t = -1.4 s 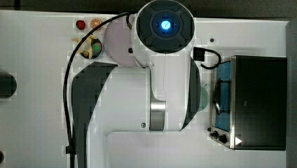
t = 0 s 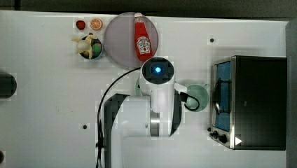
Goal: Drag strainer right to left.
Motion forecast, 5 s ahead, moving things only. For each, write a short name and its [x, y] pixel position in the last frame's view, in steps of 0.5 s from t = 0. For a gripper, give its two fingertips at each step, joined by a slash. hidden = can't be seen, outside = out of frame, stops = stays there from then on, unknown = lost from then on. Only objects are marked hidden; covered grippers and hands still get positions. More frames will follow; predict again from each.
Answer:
green oval strainer: [154, 96] [154, 96] [153, 96] [151, 96] [146, 96] [132, 97] [116, 98] [103, 99] [92, 98] [77, 97] [66, 99]
gripper: [160, 114]/[149, 94] [156, 105]/[151, 85] [153, 106]/[151, 87] [146, 114]/[144, 97] [139, 109]/[138, 91] [118, 111]/[117, 93] [104, 109]/[103, 91] [91, 111]/[90, 93] [79, 108]/[78, 89] [68, 105]/[67, 86] [60, 111]/[58, 92]

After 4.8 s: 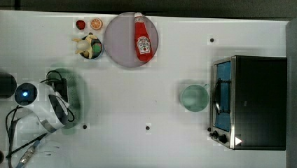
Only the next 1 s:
gripper: [61, 107]/[60, 89] [56, 110]/[54, 91] [54, 110]/[53, 91]

